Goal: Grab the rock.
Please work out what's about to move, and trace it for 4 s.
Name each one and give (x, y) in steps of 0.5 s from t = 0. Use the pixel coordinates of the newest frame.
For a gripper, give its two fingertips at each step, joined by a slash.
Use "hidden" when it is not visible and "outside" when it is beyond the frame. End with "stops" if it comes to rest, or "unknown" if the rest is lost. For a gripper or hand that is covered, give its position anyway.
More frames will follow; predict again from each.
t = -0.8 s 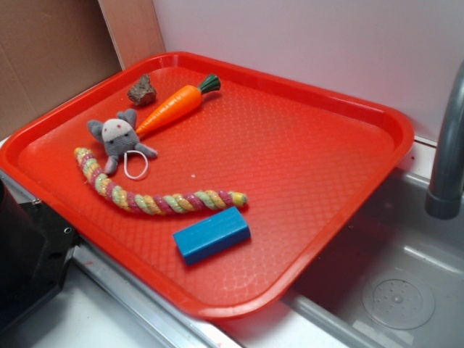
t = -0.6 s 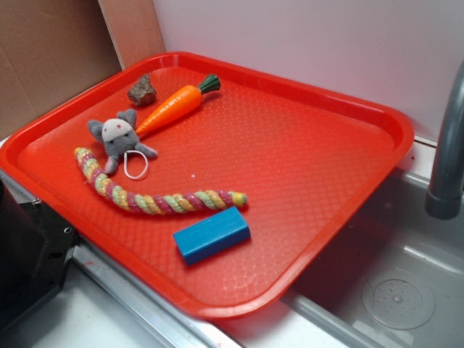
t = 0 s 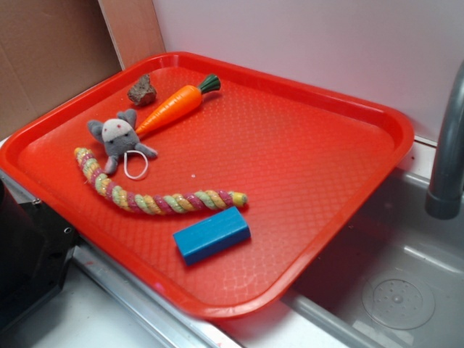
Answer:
brown rock: (142, 91) (142, 91) (142, 91) (143, 91) (153, 90) (147, 86) (137, 61) (126, 33) (120, 20)
robot's right gripper: outside (51, 9)/outside (79, 55)/(130, 39) (119, 80)/(163, 65) (140, 86)/(168, 77) (135, 84)/(155, 78) (131, 59)/(152, 53) (135, 27)/(156, 27) (134, 12)/(154, 13)

